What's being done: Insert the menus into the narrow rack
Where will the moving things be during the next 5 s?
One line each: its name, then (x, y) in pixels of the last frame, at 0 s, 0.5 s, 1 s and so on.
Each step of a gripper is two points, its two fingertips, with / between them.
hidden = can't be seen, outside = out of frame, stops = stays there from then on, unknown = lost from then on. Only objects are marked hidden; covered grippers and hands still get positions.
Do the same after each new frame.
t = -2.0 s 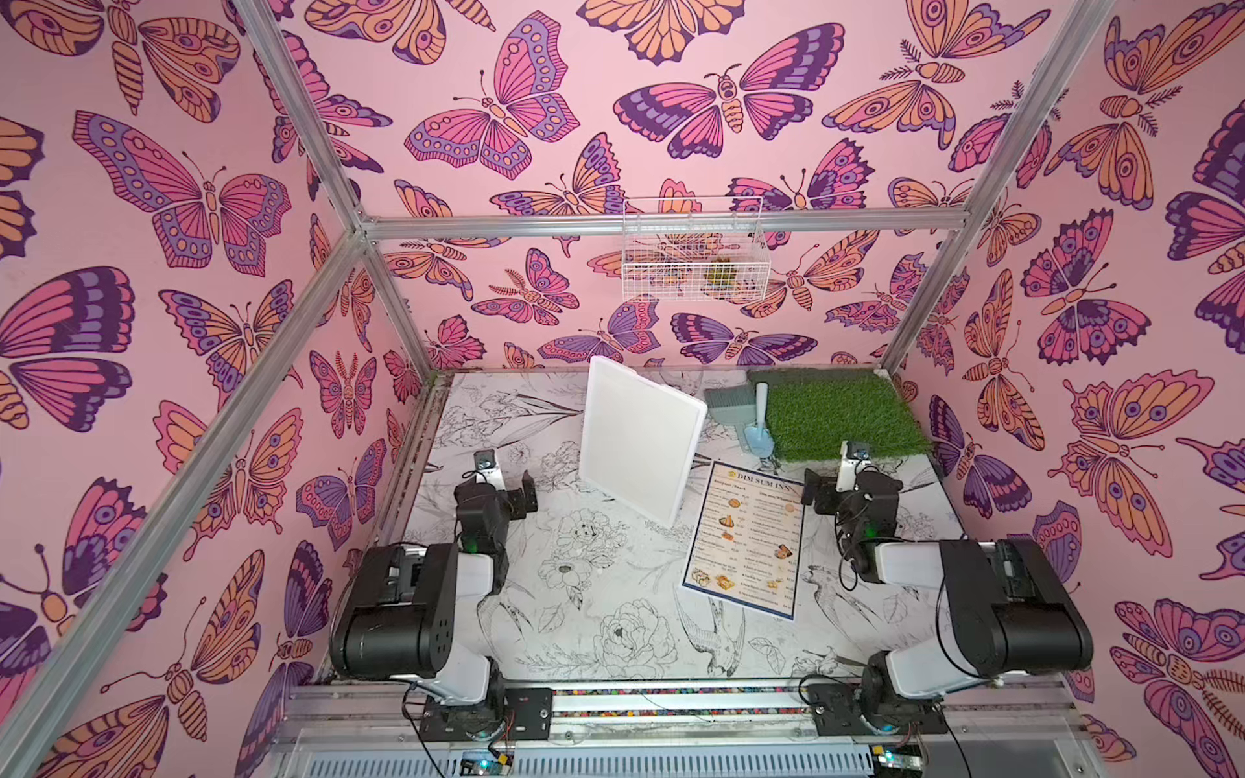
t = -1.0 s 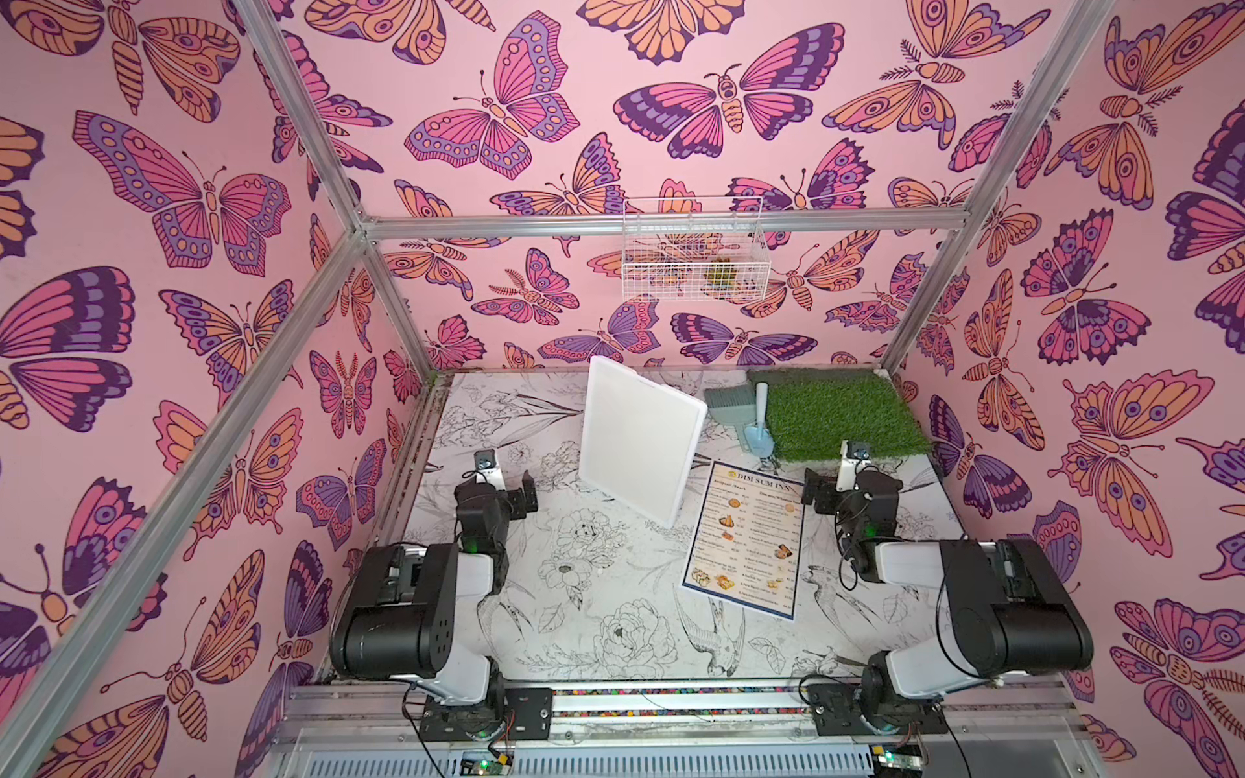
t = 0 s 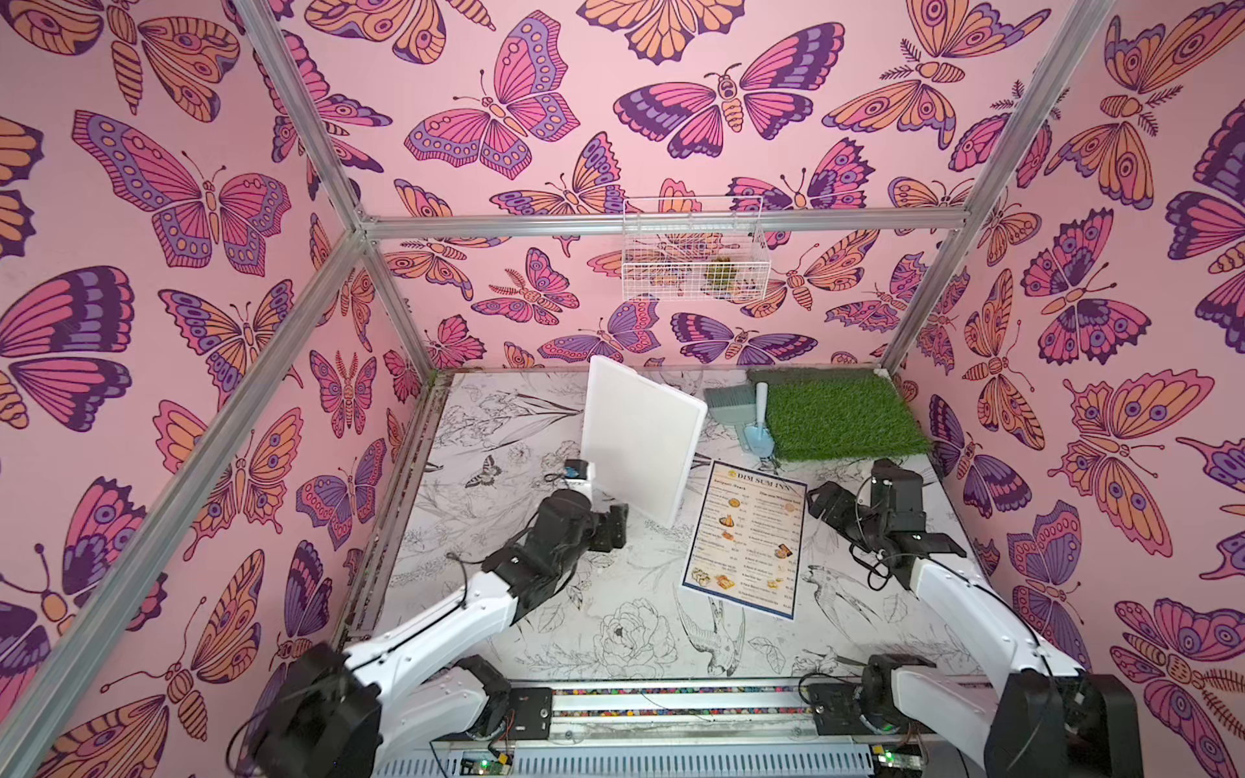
left gripper: (593, 498)/(626, 506) (683, 531)/(691, 552) (686, 536)/(691, 556) (693, 533)/(695, 552) (699, 533)/(701, 555) (713, 536)/(721, 574) (728, 539)/(738, 578) (743, 540)/(757, 570) (755, 538)/(766, 552) (761, 533)/(768, 542) (744, 532)/(748, 539)
right gripper: (805, 492)/(837, 484) (792, 539)/(817, 521) (779, 531)/(807, 515) (773, 528)/(803, 515) (769, 525)/(802, 513) (769, 524)/(801, 513) (765, 517)/(798, 508) stops

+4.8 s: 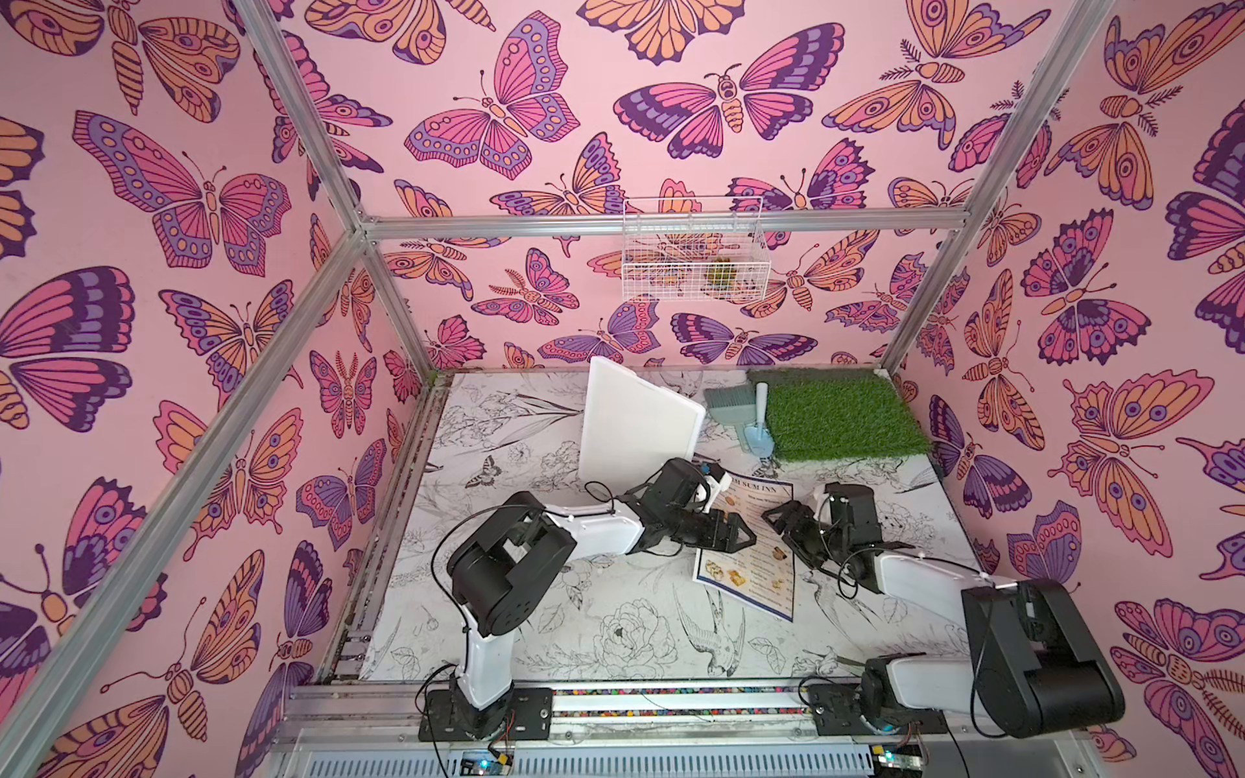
dim sum menu sheet: (749, 537) (749, 535) (758, 487) (754, 429) (750, 398) (755, 391) (757, 394) (757, 399) (757, 399) (784, 375) (774, 390)
white narrow rack: (640, 442) (638, 443) (635, 442) (624, 436) (616, 432) stops
left gripper: (753, 533)/(757, 541) (731, 531)/(735, 537) (758, 475)/(761, 481) (753, 410)/(754, 415) (742, 377)/(744, 381) (747, 369)/(749, 373) (750, 370)/(752, 374) (751, 371)/(754, 375) (753, 364)/(759, 372) (673, 336)/(681, 342) (574, 338)/(582, 345)
right gripper: (761, 513)/(796, 504) (763, 515)/(796, 502) (780, 486)/(814, 475) (779, 459)/(817, 454) (767, 439)/(804, 437) (758, 422)/(789, 420) (758, 412)/(775, 411) (759, 409)/(765, 405) (760, 409)/(766, 407) (780, 393)/(786, 389) (776, 407)/(782, 403)

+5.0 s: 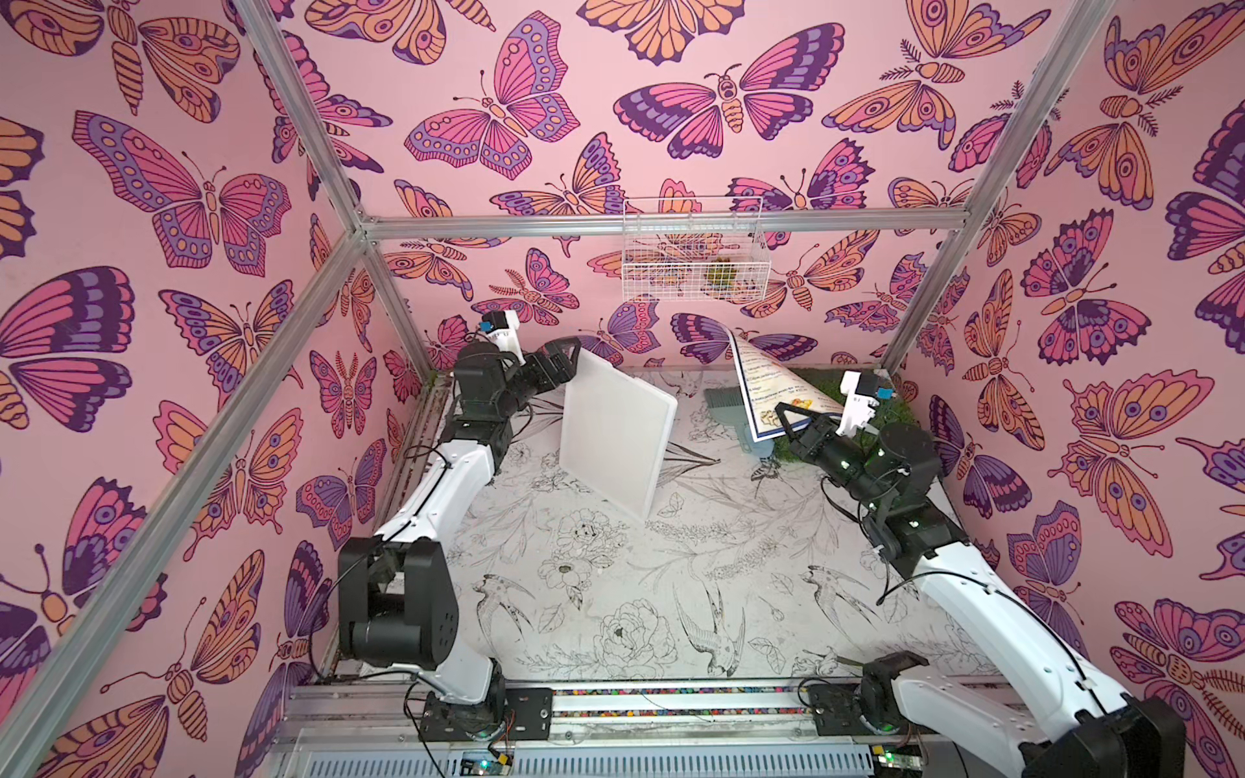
dim sum menu sheet: (774, 389) (774, 397) (776, 401) (778, 401) (785, 401) (789, 407) (801, 412) (802, 412) (779, 383) (750, 350) (717, 329)
white narrow rack: (615, 432) (615, 430) (616, 430) (644, 459) (655, 468) (656, 469) (661, 469) stops
left gripper: (574, 338)/(582, 346) (582, 328)/(588, 334) (596, 328)/(600, 334) (623, 363)/(625, 369) (637, 401)/(639, 407) (689, 504)/(691, 510) (718, 534)/(718, 540) (745, 528)/(745, 533) (728, 440)/(731, 448) (700, 357)/(706, 367) (672, 312)/(678, 323)
right gripper: (776, 407)/(782, 403) (777, 416)/(783, 412) (778, 420)/(784, 416) (780, 420)/(786, 416) (787, 420)/(793, 416) (791, 429)/(797, 425) (801, 432)/(807, 428) (802, 432)/(807, 428) (782, 401)/(788, 397) (755, 368)/(761, 364) (720, 347)/(724, 343)

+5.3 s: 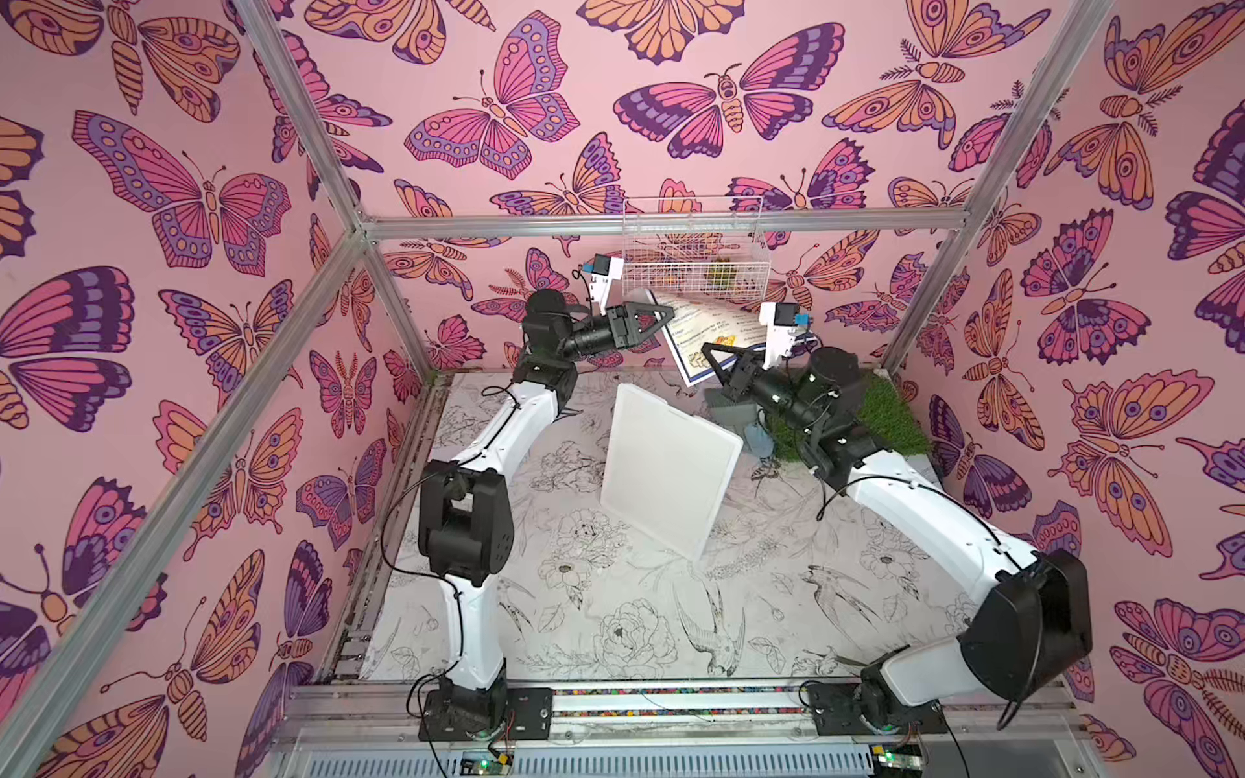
dim sum menu sheet: (704, 335) (696, 333) (693, 336) (696, 340) (700, 336) (685, 354) (703, 339) (706, 343) (708, 350) (712, 356) (712, 362)
left gripper: (669, 305)/(675, 315) (668, 308)/(673, 317) (673, 321)/(675, 327) (673, 325)/(675, 331) (665, 319)/(667, 323) (663, 321)/(665, 325) (663, 324)/(665, 328) (663, 326)/(665, 330) (663, 331)/(665, 335) (663, 338)/(665, 342) (675, 346)/(677, 352)

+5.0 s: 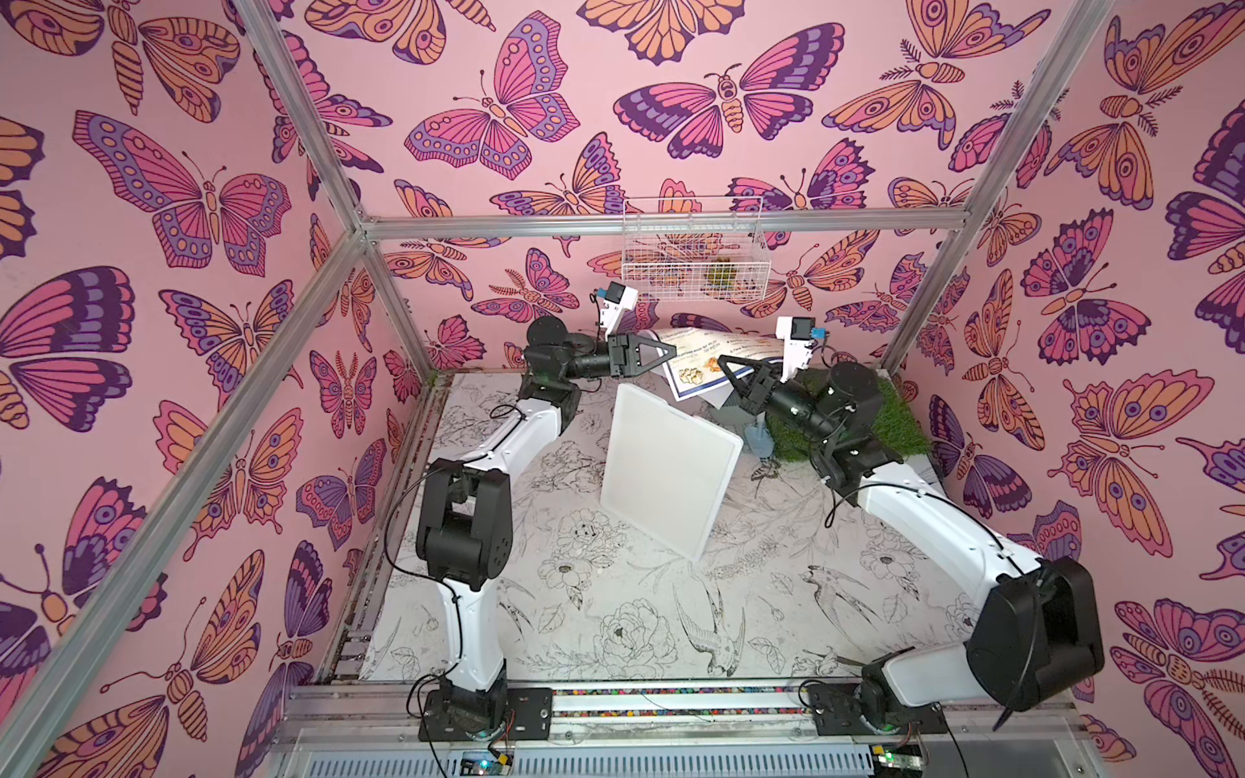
right gripper: (716, 358)/(722, 354) (714, 364)/(720, 360) (716, 366)/(722, 362) (719, 371)/(725, 367) (722, 373)/(728, 369) (722, 371)/(728, 368) (722, 368)/(728, 365) (721, 368)/(727, 364) (721, 373)/(726, 369) (723, 378)/(729, 375) (724, 383)/(730, 379)

